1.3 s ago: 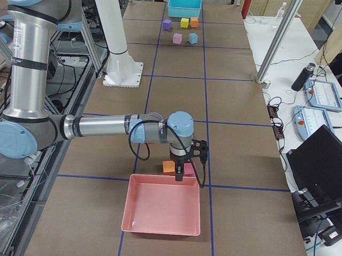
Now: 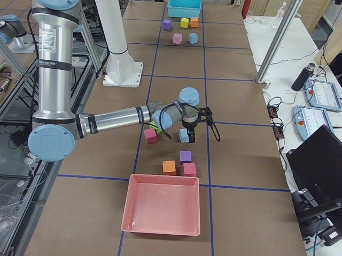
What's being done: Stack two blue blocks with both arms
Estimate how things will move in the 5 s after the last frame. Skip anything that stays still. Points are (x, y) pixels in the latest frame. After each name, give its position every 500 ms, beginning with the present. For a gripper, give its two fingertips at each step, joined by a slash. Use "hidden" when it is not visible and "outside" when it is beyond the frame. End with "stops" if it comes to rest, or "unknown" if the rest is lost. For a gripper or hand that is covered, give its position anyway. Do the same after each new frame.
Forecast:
light blue block: (184, 135) (185, 135) (185, 135) (186, 129) (188, 109) (190, 89) (187, 80) (183, 73) stops
robot's right gripper: (189, 125)/(191, 139) (186, 126)/(188, 138) (183, 130)/(186, 142) (184, 130)/(186, 138) (188, 119)/(190, 127) (191, 90)/(191, 96) (188, 75)/(187, 80) (183, 73)/(182, 78) (182, 74)/(181, 79) (184, 67)/(183, 75) (193, 61)/(192, 69)

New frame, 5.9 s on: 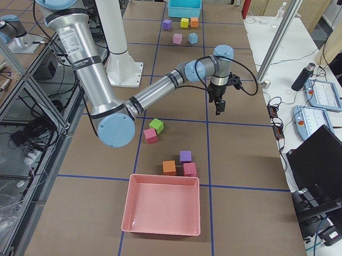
light blue block: (193, 38) (193, 38) (193, 38) (193, 38) (193, 38) (193, 38) (193, 38) (193, 38) (193, 38) (193, 41) (191, 49)
robot's left gripper: outside (201, 7)/(200, 12) (195, 18)/(196, 23) (191, 28)/(191, 34) (190, 32)/(192, 37) (190, 33)/(193, 39) (192, 36)/(194, 41) (192, 38)/(194, 43) (192, 40)/(193, 44) (195, 40)/(196, 43) (194, 48)/(194, 52)
robot's right gripper: (211, 103)/(217, 114) (201, 140)/(210, 155) (189, 154)/(198, 171) (188, 155)/(197, 172) (188, 156)/(197, 173) (188, 156)/(197, 173) (188, 156)/(197, 173) (188, 156)/(197, 173) (188, 156)/(196, 173) (188, 156)/(197, 173) (186, 158)/(194, 175)

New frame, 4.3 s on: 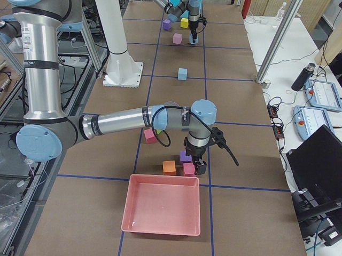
light blue block: (193, 38) (192, 46) (190, 54) (187, 64) (185, 66) stops
robot's left gripper: (193, 40)/(194, 43) (196, 44)/(197, 48) (190, 55)/(190, 60) (188, 64)/(187, 69) (184, 67)/(183, 72) (183, 67)/(182, 72) (183, 68)/(182, 72) (184, 66)/(181, 73) (185, 61)/(183, 68) (195, 41)/(193, 47) (204, 19)/(201, 25)
robot's right gripper: (188, 156)/(196, 173) (188, 157)/(196, 174) (185, 159)/(192, 176) (184, 160)/(191, 177) (184, 160)/(191, 177) (184, 160)/(191, 177) (184, 160)/(191, 177) (184, 160)/(191, 177) (184, 160)/(191, 177) (184, 160)/(191, 177) (181, 163)/(187, 181)

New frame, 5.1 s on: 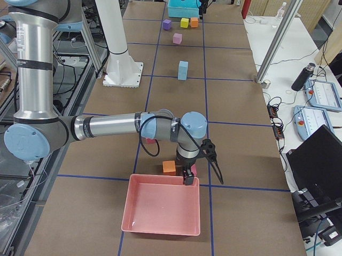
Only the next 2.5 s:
robot's left gripper: (204, 14)/(201, 19) outside/(194, 2) outside stops
robot's right gripper: (180, 164)/(185, 183) (176, 168)/(178, 188) (181, 169)/(181, 189) stops

